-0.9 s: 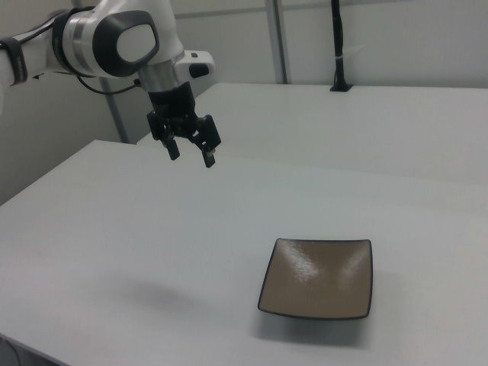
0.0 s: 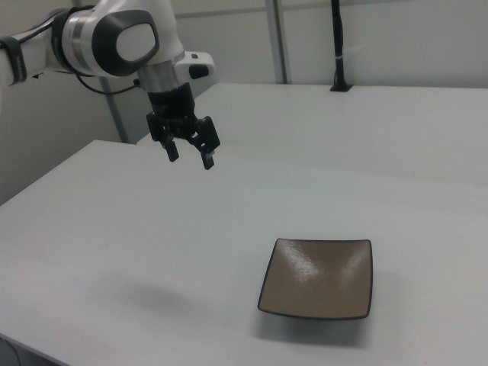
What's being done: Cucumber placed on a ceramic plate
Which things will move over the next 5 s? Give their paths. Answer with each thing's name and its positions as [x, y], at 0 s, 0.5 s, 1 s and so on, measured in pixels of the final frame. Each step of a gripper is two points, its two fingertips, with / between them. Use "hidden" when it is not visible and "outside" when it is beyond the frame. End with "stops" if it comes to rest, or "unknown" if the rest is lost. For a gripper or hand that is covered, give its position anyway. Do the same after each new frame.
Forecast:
green cucumber: hidden hidden hidden hidden hidden hidden hidden [436, 364] [392, 288] [365, 280] [341, 283]
gripper: [209, 168]/[177, 160] [232, 179]/[200, 172] [295, 243]/[263, 225] [375, 341]/[348, 303] outside outside outside outside [401, 304]/[396, 287] [354, 278]/[347, 248] [351, 270]/[339, 237]

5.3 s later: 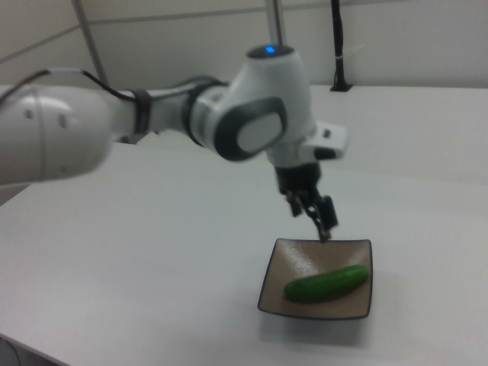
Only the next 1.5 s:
gripper: [325, 240]/[299, 217] [252, 184]/[223, 171] [217, 178]/[189, 168] [214, 178]/[185, 169]

